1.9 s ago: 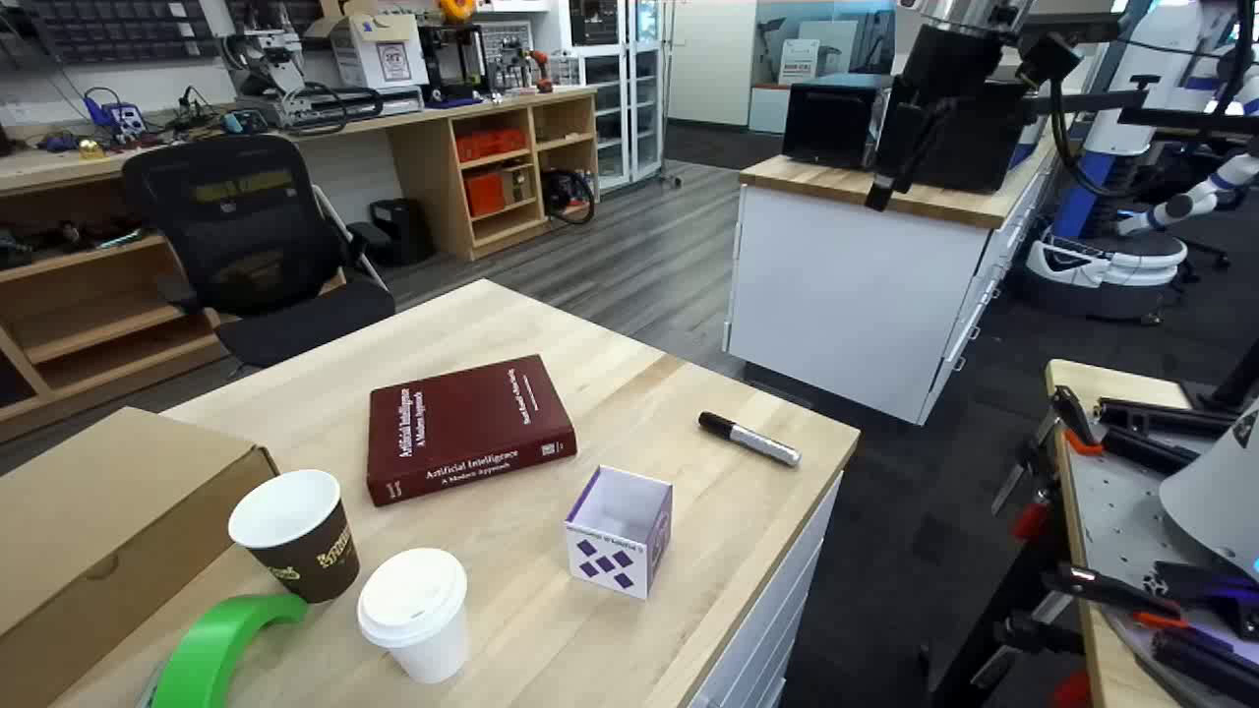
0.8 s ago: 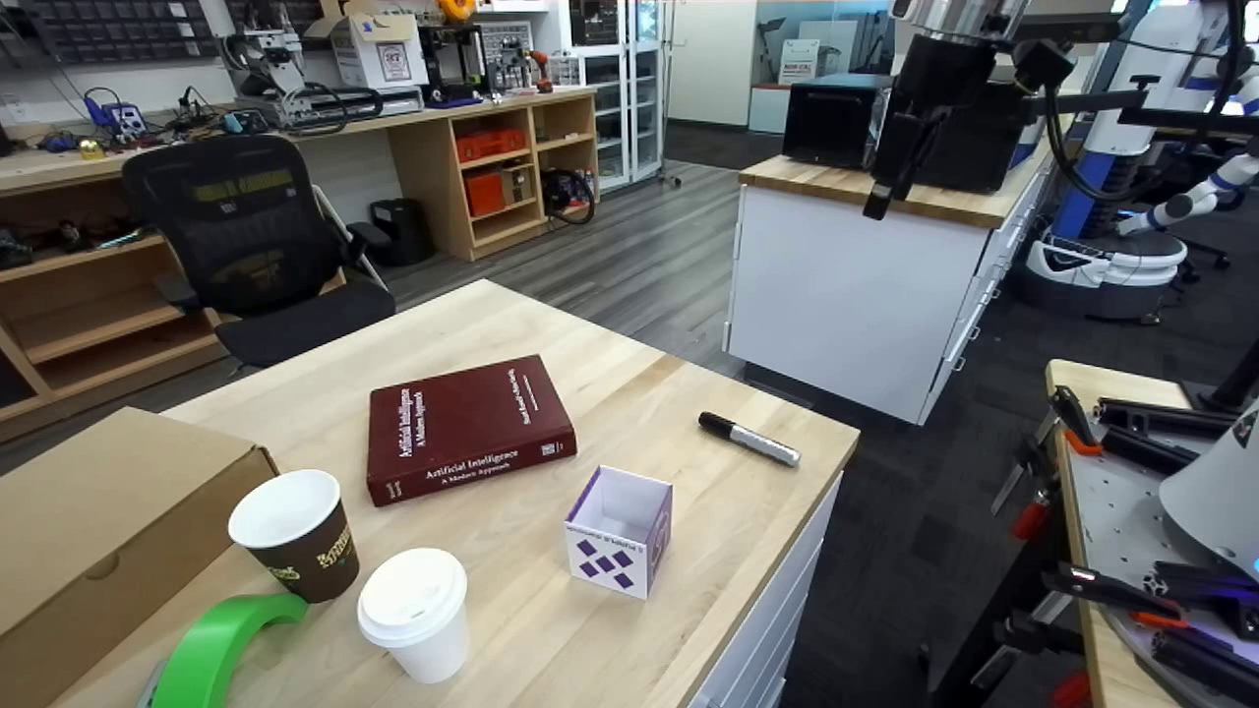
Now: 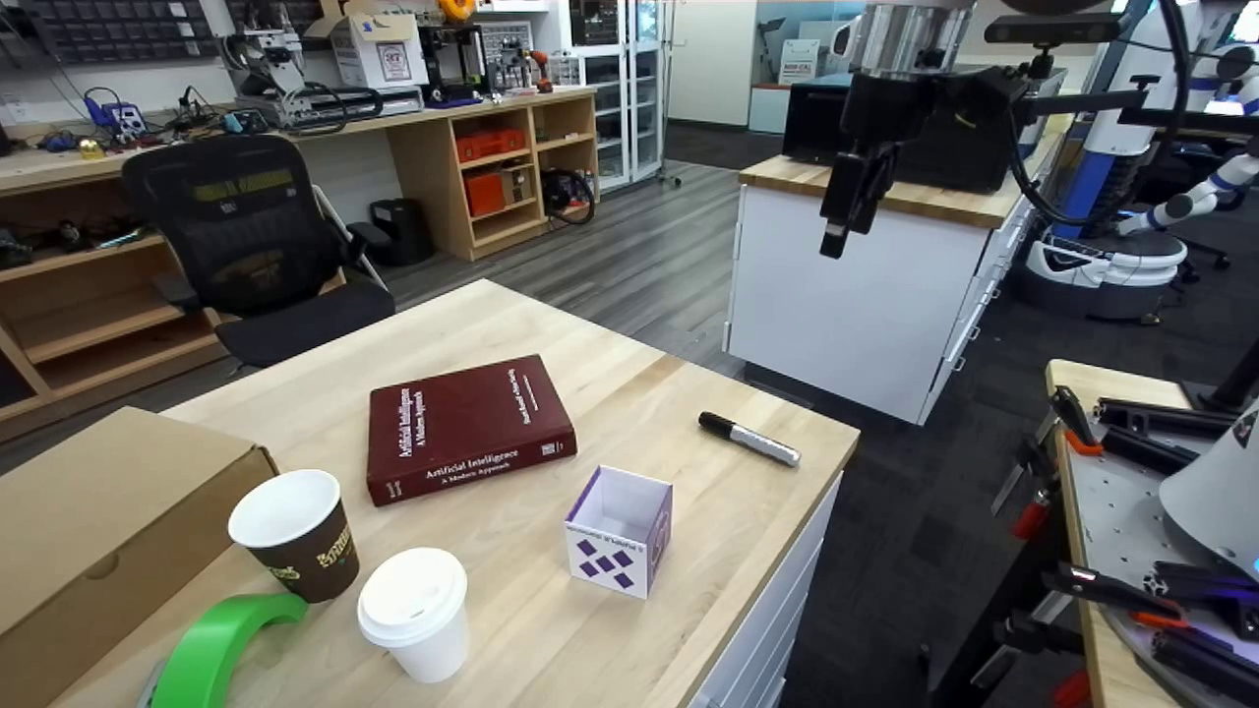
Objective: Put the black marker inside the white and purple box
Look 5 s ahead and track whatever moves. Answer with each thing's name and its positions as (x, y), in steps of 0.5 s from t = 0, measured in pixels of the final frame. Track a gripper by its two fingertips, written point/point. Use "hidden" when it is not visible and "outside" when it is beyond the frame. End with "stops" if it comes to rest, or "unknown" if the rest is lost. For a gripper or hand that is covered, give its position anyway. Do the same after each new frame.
gripper: (857, 231)/(831, 253) (837, 273)/(809, 300) (826, 319)/(799, 350) (826, 336)/(800, 368) (826, 336)/(800, 369) (817, 342)/(792, 374) (811, 363)/(785, 397) (806, 386)/(780, 421) (803, 406)/(775, 443) (797, 424)/(770, 464) (789, 443)/(767, 476)

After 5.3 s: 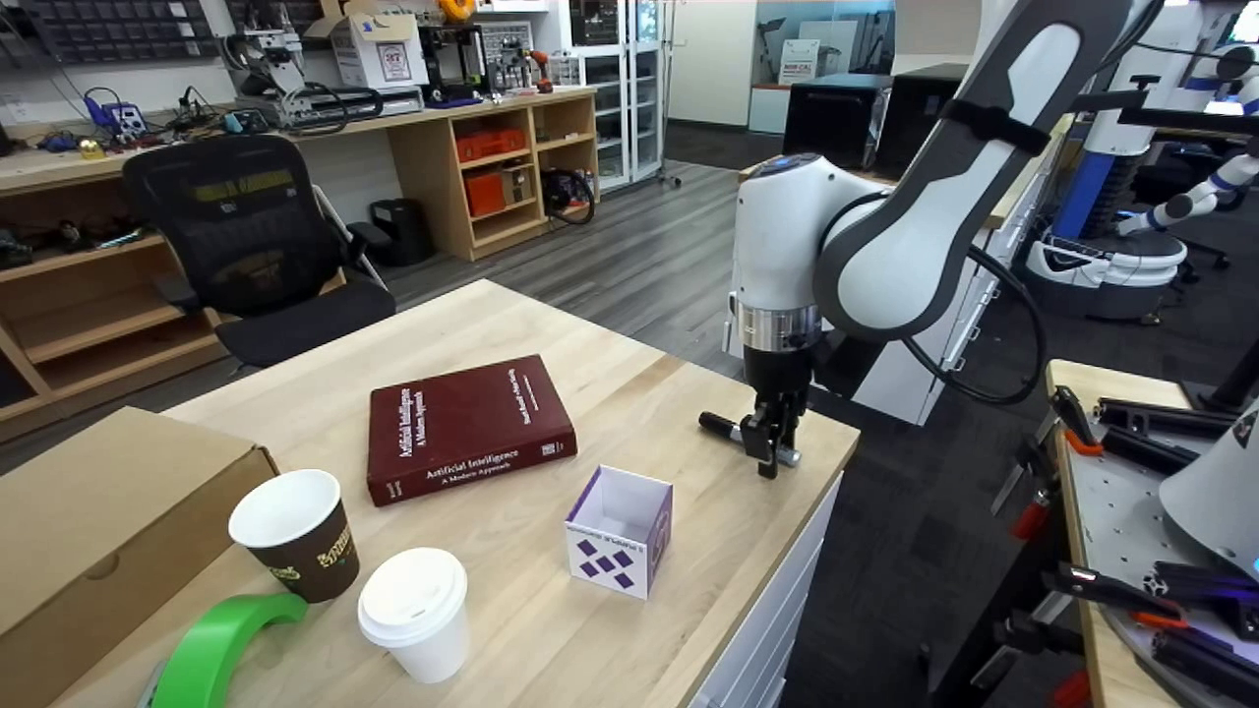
black marker: (749, 439) (743, 441) (730, 421) (732, 402) (744, 396) (752, 396) (728, 407) (707, 420) (686, 445) (663, 475) (641, 505)
gripper: (783, 449)/(767, 471) (776, 455)/(768, 464) (763, 433)/(756, 443) (767, 407)/(764, 419) (785, 394)/(788, 407) (793, 379)/(802, 394) (764, 384)/(775, 399) (738, 393)/(749, 408) (723, 410)/(736, 425) (706, 437)/(719, 453) (667, 419)/(703, 460)

